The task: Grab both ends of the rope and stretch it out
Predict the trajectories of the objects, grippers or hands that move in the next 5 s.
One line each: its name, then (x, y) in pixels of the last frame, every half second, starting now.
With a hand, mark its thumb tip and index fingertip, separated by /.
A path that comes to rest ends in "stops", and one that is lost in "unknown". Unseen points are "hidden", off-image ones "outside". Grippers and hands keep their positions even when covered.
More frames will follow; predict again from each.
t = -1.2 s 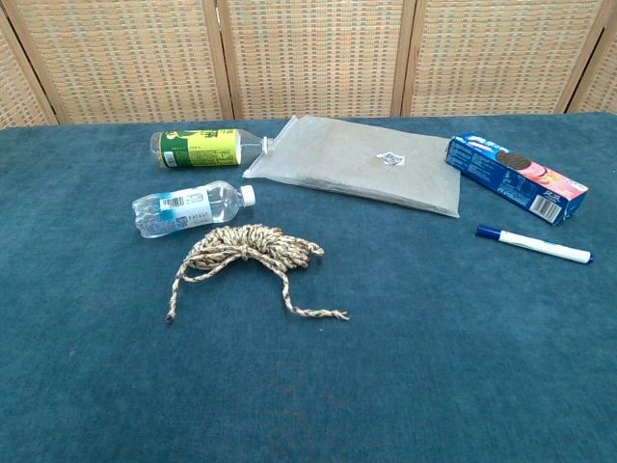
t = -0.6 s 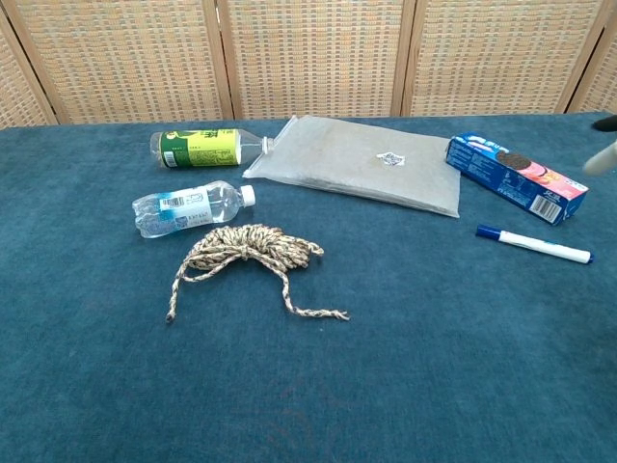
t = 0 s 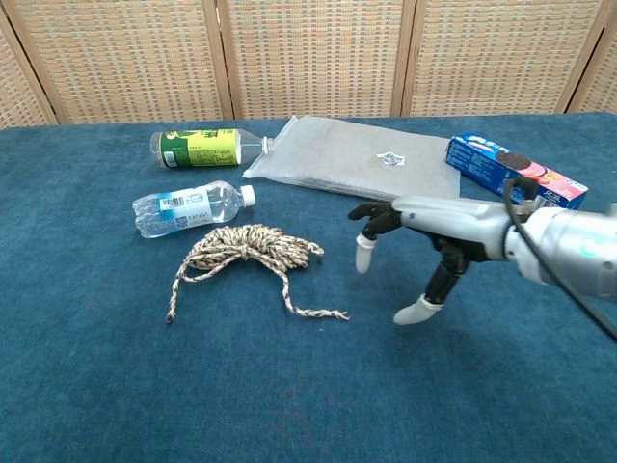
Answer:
left robot hand: outside outside outside outside outside outside (0, 212)/(30, 163) (71, 281)/(124, 237) (143, 309)/(187, 283) (171, 316)/(197, 303) (171, 317)/(178, 310)
right robot hand: (396, 319)/(362, 270) (326, 314)/(307, 286) (323, 321)/(309, 297) (320, 326)/(311, 308) (319, 312)/(315, 304) (320, 288)/(317, 281) (341, 262)/(337, 256) (356, 254)/(352, 248) (358, 253)/(354, 247) stops

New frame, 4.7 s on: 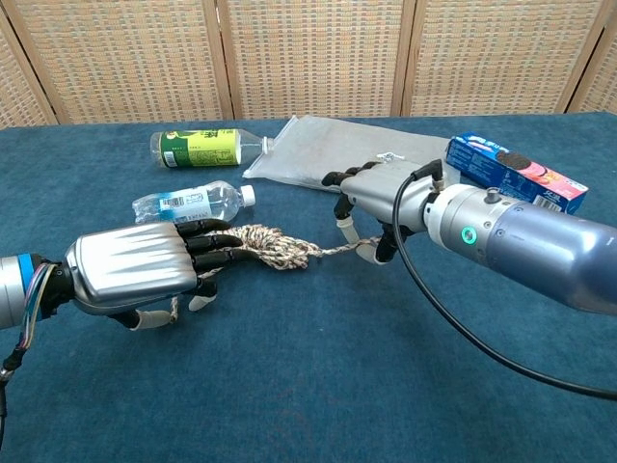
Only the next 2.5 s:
coiled beige patterned rope: (255, 250) (255, 250) (258, 242) (253, 250) (244, 255) (240, 253)
left robot hand: (171, 317)/(191, 308) (171, 316)/(170, 312) (93, 258)/(93, 252) (25, 232)/(25, 226) (0, 232)/(0, 226) (0, 233)/(0, 228)
right robot hand: (359, 249)/(355, 243) (360, 250)/(356, 244) (415, 220)/(411, 215) (467, 209)/(463, 204) (494, 211)/(489, 206) (500, 212)/(496, 207)

